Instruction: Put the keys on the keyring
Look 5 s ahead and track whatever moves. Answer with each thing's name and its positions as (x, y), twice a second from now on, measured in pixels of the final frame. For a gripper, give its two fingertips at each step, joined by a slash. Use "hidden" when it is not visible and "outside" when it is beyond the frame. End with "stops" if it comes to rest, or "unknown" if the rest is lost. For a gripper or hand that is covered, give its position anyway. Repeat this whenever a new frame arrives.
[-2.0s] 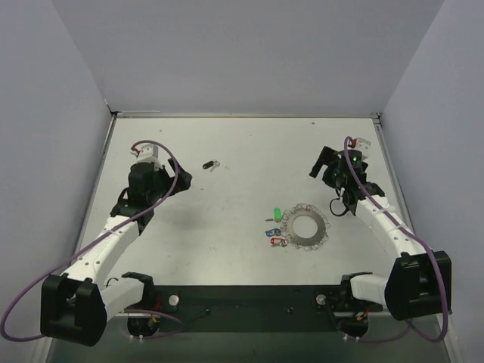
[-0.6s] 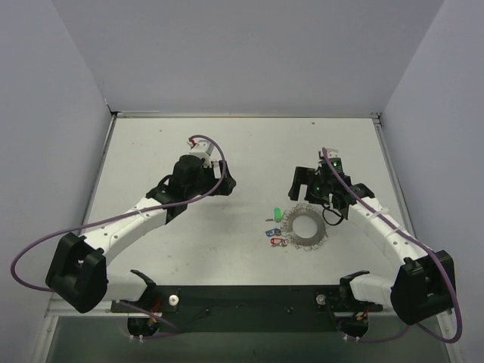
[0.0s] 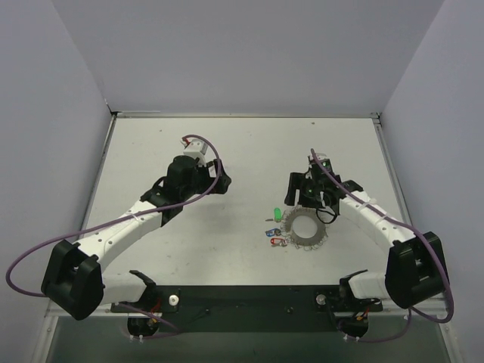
large metal keyring disc with wire loops: (305, 227) (305, 227) (305, 227) (305, 227) (304, 226) (291, 225) (282, 225) stops
key with green tag: (276, 216) (276, 216) (276, 216) (276, 216) (276, 216) (272, 220) (268, 223) stops
key with blue tag: (273, 232) (273, 232) (273, 232) (273, 232) (273, 232) (265, 237) (258, 241) stops
robot's left gripper: (207, 178)/(230, 179) (206, 179)/(229, 180) (205, 180)/(228, 181) (205, 180)/(228, 181) (206, 181)/(228, 182) (205, 181)/(228, 182) (205, 182)/(227, 183) (227, 194)/(243, 200) (232, 196)/(248, 204) stops
robot's right gripper: (286, 202)/(303, 203) (288, 205)/(298, 205) (289, 205)/(296, 206) (290, 208)/(296, 209) (292, 210)/(293, 211) (277, 209)/(277, 209) (265, 208)/(276, 206) (263, 213)/(269, 211) (261, 218)/(264, 217) stops

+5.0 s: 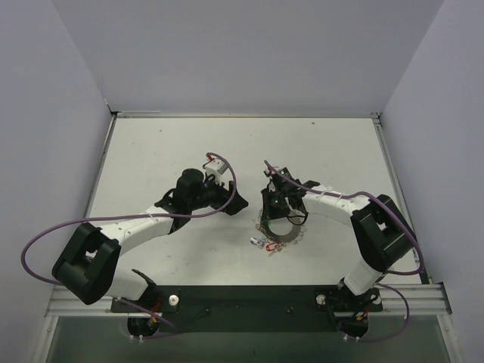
large metal keyring disc with wire loops: (281, 225) (280, 224) (280, 224) (280, 224) (280, 224) (275, 222) (263, 216) (253, 214) (252, 212) (253, 207) (252, 206)
key with green tag: (268, 223) (268, 223) (268, 223) (268, 224) (267, 224) (264, 226) (253, 234) (248, 241) (250, 241) (251, 237) (247, 234)
key with red tag: (272, 247) (272, 247) (272, 247) (272, 247) (272, 247) (269, 247) (260, 244) (254, 242) (255, 240) (256, 237) (252, 236)
robot's left gripper: (232, 195)/(247, 203) (230, 187)/(246, 197) (229, 188)/(245, 198) (229, 188)/(245, 198) (229, 189)/(244, 199) (228, 188)/(243, 198) (227, 187)/(243, 198) (236, 192)/(245, 209) (244, 205)/(245, 221) (244, 207)/(240, 221) (246, 205)/(242, 216)
robot's right gripper: (263, 219)/(263, 219) (263, 204)/(263, 204) (263, 214)/(270, 213) (262, 221)/(266, 220) (261, 220)/(263, 220) (261, 217)/(261, 217) (260, 205)/(260, 205) (254, 209)/(254, 209) (253, 211)/(253, 211) (256, 200)/(256, 200) (256, 200)/(256, 200)

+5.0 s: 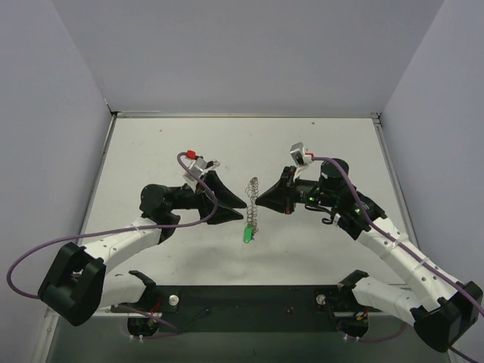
large metal keyring disc with wire loops: (252, 206) (250, 206) (249, 206) (249, 206) (249, 206) (247, 206) (247, 214) (246, 216) (246, 213) (243, 219) (246, 223)
key with green tag: (247, 234) (244, 234) (244, 235) (243, 235) (243, 235) (242, 235) (224, 225) (230, 235) (224, 229) (222, 233) (223, 235)
key with blue tag: hidden (248, 236) (247, 236) (247, 236) (247, 236) (245, 236) (226, 231) (231, 240) hidden hidden hidden
key with red tag: (252, 236) hidden hidden hidden hidden hidden (231, 231) (236, 243) (229, 238) (228, 239) (228, 242)
robot's left gripper: (246, 205)/(242, 216) (245, 198)/(244, 210) (246, 196)/(245, 208) (246, 195)/(245, 207) (245, 196)/(245, 206) (247, 196)/(246, 207) (250, 200)/(249, 204) (251, 203)/(251, 203) (249, 203)/(249, 203) (247, 207)/(247, 207) (249, 211)/(249, 211)
robot's right gripper: (256, 200)/(256, 200) (254, 199)/(254, 199) (254, 199)/(254, 199) (253, 200)/(253, 200) (253, 200)/(253, 200) (252, 200)/(252, 200) (252, 201)/(252, 201) (252, 205)/(257, 195) (256, 205)/(263, 188) (253, 209)/(254, 203) (252, 212)/(253, 206)

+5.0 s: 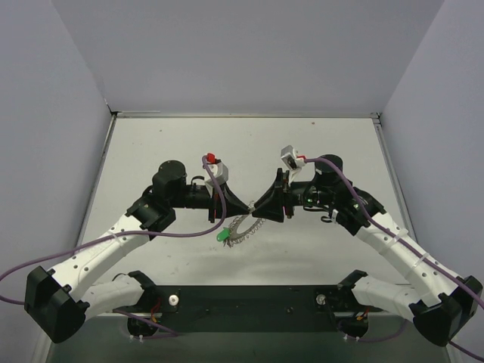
large metal keyring disc with wire loops: (246, 223) (248, 225) (249, 223) (253, 217) (256, 235) (261, 244) (257, 240) (250, 230) (245, 219) (245, 218) (246, 214)
key with green tag: (223, 235) (226, 237) (224, 232) (229, 222) (234, 243) (241, 263) (235, 257) (225, 240) (220, 227) (223, 233) (226, 232)
key with red tag: (228, 242) (230, 244) (228, 240) (231, 229) (236, 250) hidden hidden (228, 248) (224, 236) (227, 240) (231, 239)
robot's left gripper: (249, 210)/(249, 210) (251, 209)/(251, 209) (249, 206)/(249, 208) (237, 189)/(239, 201) (236, 192)/(237, 204) (239, 196)/(239, 208) (243, 200)/(243, 213) (241, 193)/(243, 206) (246, 193)/(246, 206) (246, 195)/(246, 207) (242, 192)/(243, 203)
robot's right gripper: (252, 212)/(253, 206) (250, 211)/(251, 210) (249, 209)/(249, 209) (254, 205)/(254, 205) (260, 223)/(260, 223) (263, 238)/(263, 238) (263, 238)/(263, 238) (256, 216)/(256, 216) (254, 205)/(254, 205) (252, 200)/(252, 200) (252, 197)/(252, 197)

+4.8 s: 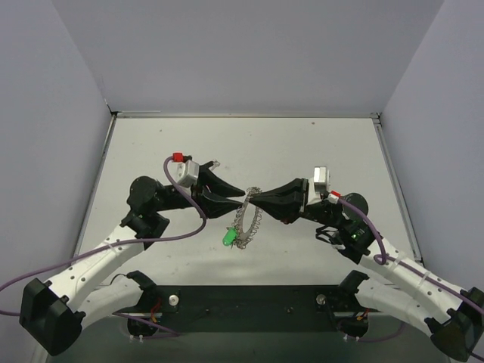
large metal keyring disc with wire loops: (248, 217) (242, 208) (240, 206) (240, 207) (240, 207) (241, 206) (242, 206) (243, 203) (242, 202) (241, 205) (240, 210)
key with green tag: (229, 237) (219, 220) (216, 217) (217, 219) (218, 218) (218, 217) (219, 217) (219, 217) hidden hidden (208, 211)
key with red tag: (234, 244) (223, 229) (220, 225) (220, 227) (220, 226) (221, 225) (221, 224) (221, 224) hidden (214, 216) (213, 219)
robot's left gripper: (244, 193)/(245, 205) (236, 185)/(239, 197) (237, 183)/(240, 195) (242, 182)/(244, 193) (244, 183)/(245, 196) (249, 188)/(250, 196) (249, 186)/(250, 197) (247, 189)/(248, 196) (247, 191)/(247, 191) (246, 196)/(246, 196) (246, 201)/(246, 201)
robot's right gripper: (251, 197)/(251, 197) (252, 193)/(252, 193) (251, 192)/(251, 192) (251, 193)/(251, 193) (251, 193)/(251, 193) (251, 194)/(251, 194) (252, 195)/(252, 195) (252, 196)/(252, 196) (252, 199)/(252, 195) (258, 201)/(259, 187) (252, 212)/(252, 204)

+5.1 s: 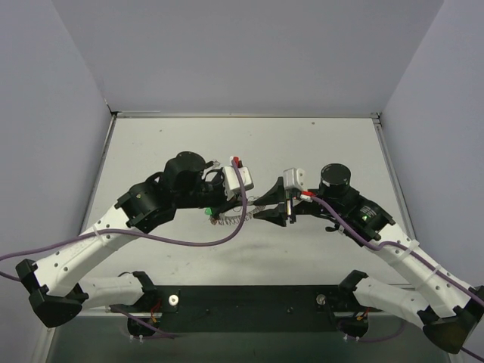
large metal keyring disc with wire loops: (240, 210) (240, 212) (240, 209) (240, 208) (240, 209) (241, 211) (246, 216) (247, 218) (250, 213) (254, 205) (257, 214)
key with green tag: (208, 211) (210, 212) (210, 210) (210, 210) (210, 211) hidden (222, 220) (221, 228) hidden (227, 213) (240, 230)
key with blue tag: hidden hidden hidden hidden hidden hidden hidden hidden (219, 218) (229, 219) (240, 237)
key with red tag: (213, 220) (216, 221) (216, 219) (216, 218) hidden hidden (225, 228) (224, 234) hidden hidden (232, 245)
robot's left gripper: (247, 201)/(247, 201) (249, 204)/(249, 204) (250, 205)/(250, 205) (248, 205)/(248, 205) (249, 206)/(249, 206) (248, 203)/(249, 207) (237, 183)/(246, 201) (240, 186)/(248, 207) (253, 195)/(258, 218) (255, 188)/(263, 208) (248, 178)/(255, 197)
robot's right gripper: (252, 212)/(252, 204) (251, 208)/(252, 199) (250, 205)/(250, 202) (249, 204)/(249, 204) (249, 204)/(249, 204) (250, 204)/(250, 204) (252, 208)/(252, 208) (257, 211)/(257, 211) (257, 196)/(257, 196) stops

